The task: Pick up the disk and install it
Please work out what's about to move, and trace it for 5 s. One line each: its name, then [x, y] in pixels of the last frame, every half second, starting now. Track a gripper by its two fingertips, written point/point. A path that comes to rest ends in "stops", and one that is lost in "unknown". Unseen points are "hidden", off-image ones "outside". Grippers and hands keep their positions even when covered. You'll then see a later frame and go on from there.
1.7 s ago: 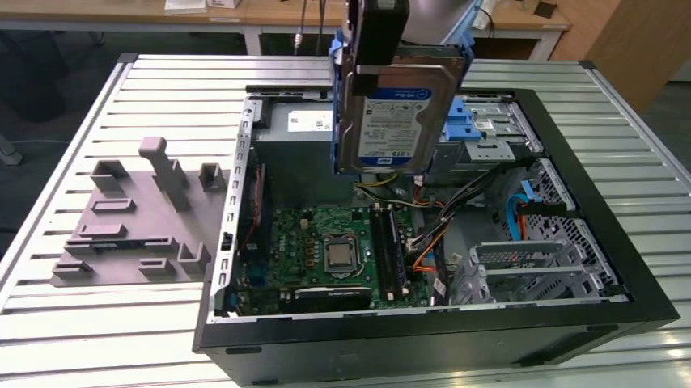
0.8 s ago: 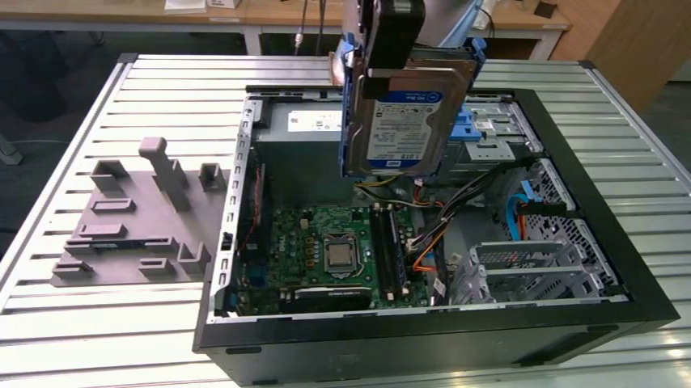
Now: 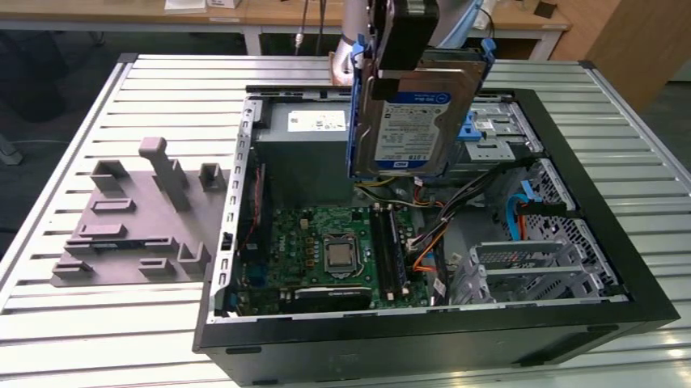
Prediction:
hard disk in blue caddy: [415, 115] [416, 118] [417, 122] [417, 125] [419, 131] [423, 137] [432, 139] [436, 144] [438, 150] [439, 156] [446, 162]
gripper: [380, 79]/[383, 97] [380, 83]/[384, 101] [381, 87]/[385, 106] [381, 87]/[385, 106] [383, 93]/[386, 113] [386, 101]/[390, 121] [396, 103]/[401, 124] [399, 107]/[404, 128] [401, 114]/[405, 135] [402, 120]/[407, 141] [408, 127]/[413, 149]

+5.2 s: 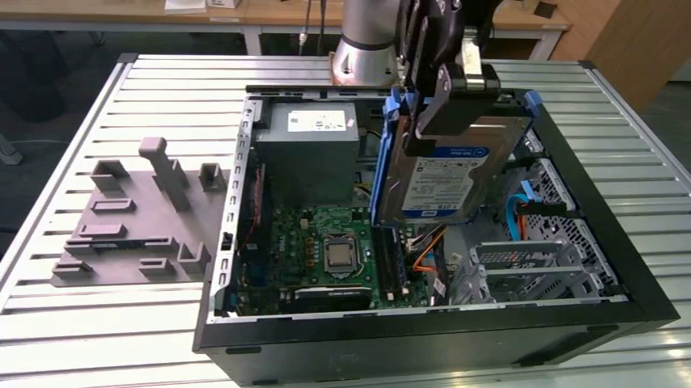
hard disk in blue caddy: [449, 164] [450, 164] [452, 166] [455, 170] [458, 175] [462, 179] [469, 186] [477, 191] [489, 192] [496, 192] [499, 193]
gripper: [411, 129]/[417, 151] [413, 130]/[418, 152] [413, 130]/[418, 152] [414, 135]/[420, 158] [417, 140]/[423, 164] [423, 144]/[429, 168] [427, 153]/[433, 178] [436, 157]/[443, 182] [448, 158]/[457, 184] [458, 160]/[467, 185] [459, 160]/[468, 185]

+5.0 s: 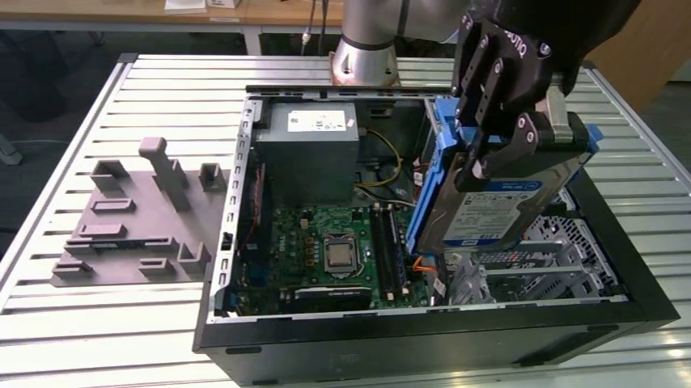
hard disk in blue caddy: [499, 193] [506, 196] [513, 198] [521, 200] [526, 200] [532, 200] [538, 200] [544, 199] [551, 199] [558, 199] [566, 198]
gripper: [459, 160]/[468, 185] [462, 165]/[471, 191] [470, 167]/[479, 193] [481, 168]/[491, 194] [490, 168]/[500, 193] [491, 168]/[502, 193] [496, 168]/[507, 193] [506, 167]/[518, 193] [514, 167]/[526, 193] [521, 167]/[534, 193] [530, 167]/[543, 193]

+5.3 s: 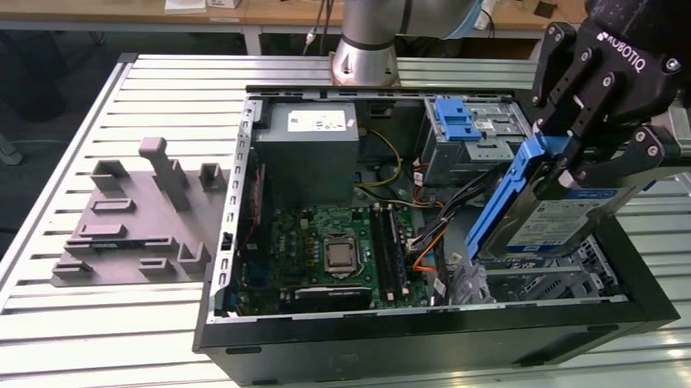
gripper: [533, 167]/[546, 193] [534, 167]/[547, 193] [539, 168]/[553, 193] [544, 169]/[557, 195] [546, 171]/[560, 196] [549, 172]/[562, 197] [548, 173]/[562, 198] [547, 175]/[560, 200] stops

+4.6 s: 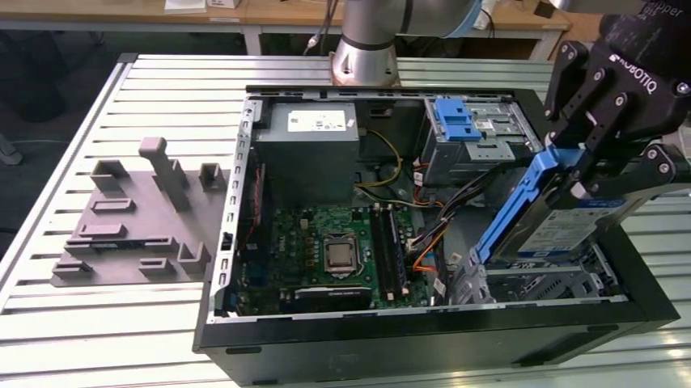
hard disk in blue caddy: [580, 207] [579, 208] [578, 208] [577, 210] [576, 211] [574, 212] [573, 214] [572, 215] stops
gripper: [545, 177]/[558, 202] [544, 178]/[557, 203] [543, 179]/[556, 204] [543, 181]/[556, 205] [542, 182]/[554, 207] [541, 183]/[553, 208] [539, 185]/[552, 210] [538, 187]/[551, 211] [537, 188]/[549, 213] stops

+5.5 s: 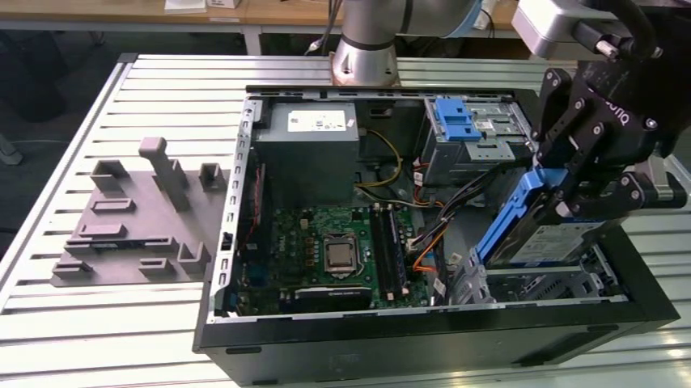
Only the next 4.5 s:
hard disk in blue caddy: [567, 220] [565, 221] [564, 223] [563, 224] [561, 226] [560, 227] [559, 229] stops
gripper: [533, 193]/[545, 217] [532, 195]/[544, 219] [530, 197]/[542, 221] [529, 198]/[541, 223] [528, 200]/[539, 225] [526, 202]/[537, 226] [525, 204]/[536, 228] [524, 206]/[534, 230] stops

